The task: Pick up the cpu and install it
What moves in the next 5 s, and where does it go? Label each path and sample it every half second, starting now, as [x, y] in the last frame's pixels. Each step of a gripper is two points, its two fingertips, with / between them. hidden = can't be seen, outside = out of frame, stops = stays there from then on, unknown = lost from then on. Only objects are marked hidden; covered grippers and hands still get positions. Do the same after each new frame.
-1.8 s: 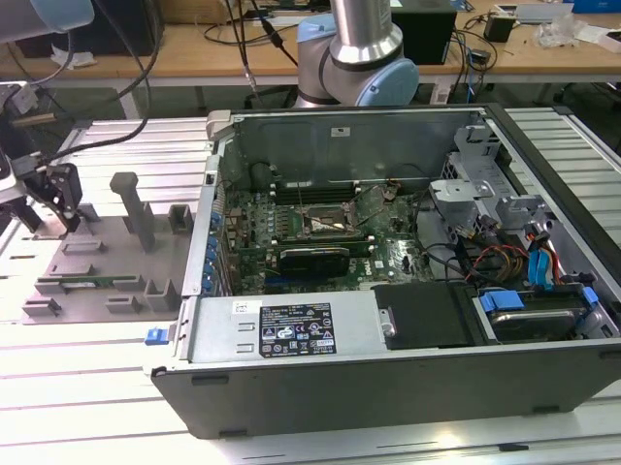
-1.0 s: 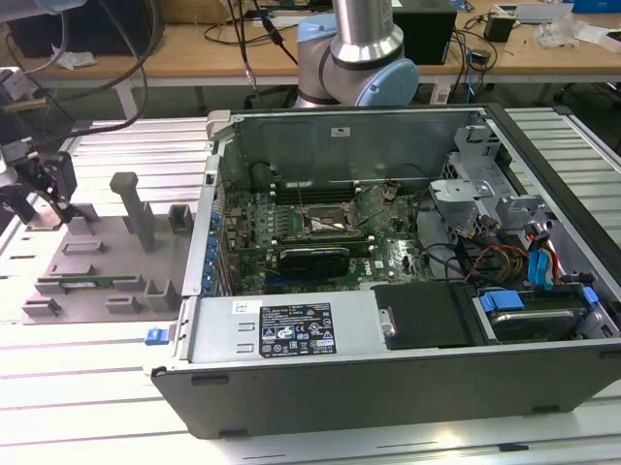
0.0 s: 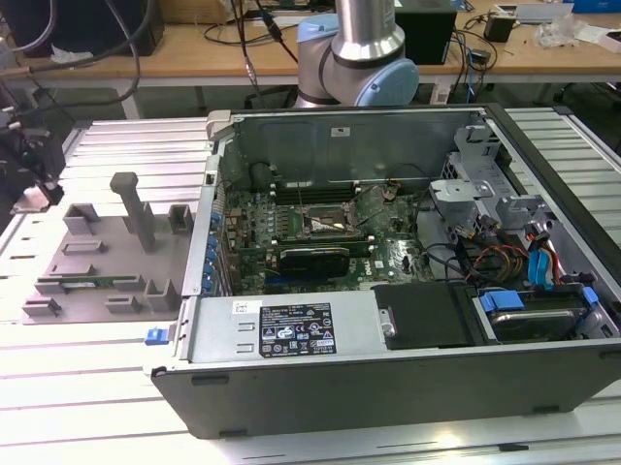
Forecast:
silver square CPU: [31, 201] [25, 193] [20, 184] [12, 170] [2, 149] hidden hidden hidden hidden hidden hidden
gripper: [55, 200]/[21, 201] [49, 190]/[14, 191] [44, 181]/[8, 182] [35, 166]/outside [22, 142]/outside [17, 133]/outside [9, 120]/outside [1, 106]/outside [0, 104]/outside [5, 104]/outside [18, 104]/outside

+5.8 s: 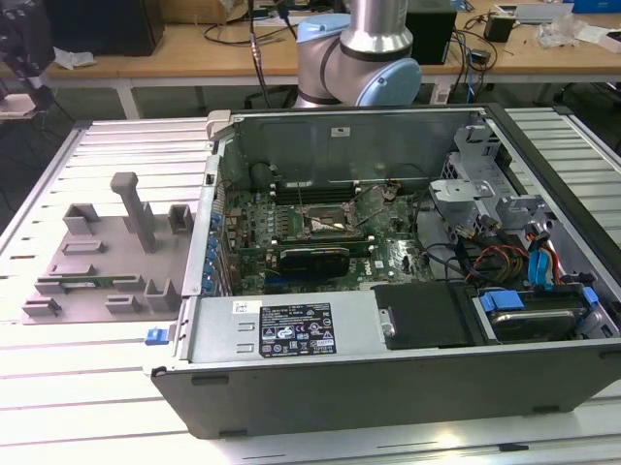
silver square CPU: [15, 107] [30, 107] [51, 107] [74, 107] [99, 106] [123, 105] [143, 105] [166, 104] [190, 104] [216, 103] [239, 103]
gripper: [39, 104]/outside [59, 104]/[17, 106] [82, 105]/[41, 106] [102, 105]/[61, 106] [123, 105]/[82, 106] [149, 105]/[107, 107] [172, 106]/[130, 107] [195, 106]/[154, 107] [219, 106]/[178, 108] [248, 107]/[206, 108] [268, 107]/[227, 108]

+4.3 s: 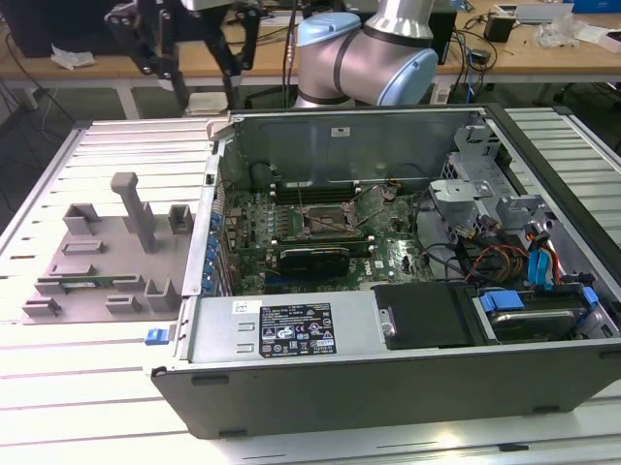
silver square CPU: [207, 104] [230, 103] [252, 103] [270, 104] [278, 108] [283, 117] [287, 128] [291, 139] [294, 147] [296, 154] [298, 163]
gripper: [233, 107]/[192, 108] [260, 107]/[219, 108] [284, 107]/[243, 108] [293, 107]/[252, 108] [301, 111]/[260, 112] [306, 120]/[266, 121] [309, 132]/[270, 133] [312, 142]/[274, 143] [314, 151]/[277, 152] [315, 158]/[279, 159] [316, 166]/[280, 167]

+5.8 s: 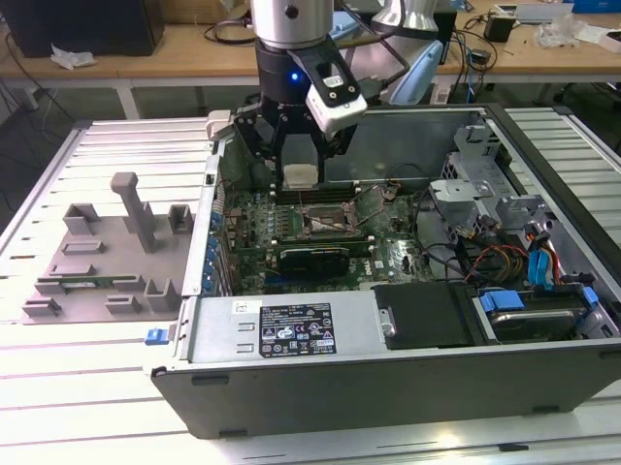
silver square CPU: [301, 176] [305, 181] [309, 186] [316, 189] [323, 192] [328, 192] stops
gripper: [319, 180]/[285, 180] [324, 185]/[290, 186] [326, 189]/[293, 190] [332, 193]/[299, 194] [340, 195]/[308, 195] [346, 196]/[314, 196] stops

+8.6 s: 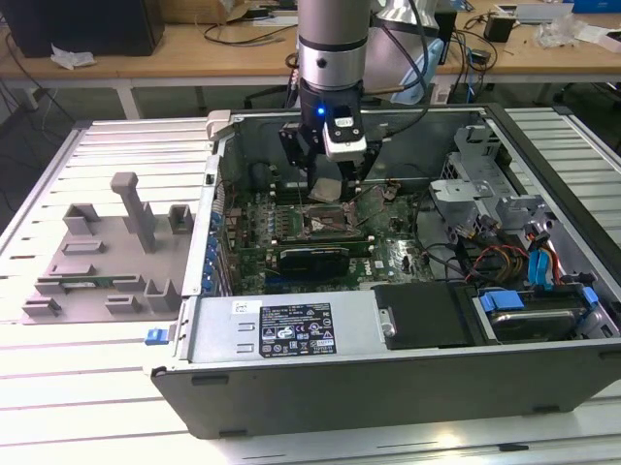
gripper: [343, 197]/[315, 190] [343, 198]/[316, 189] [343, 199]/[317, 189] [342, 200]/[318, 188] [341, 201]/[319, 187] [340, 202]/[320, 187] [339, 203]/[321, 186] [337, 203]/[322, 186] stops

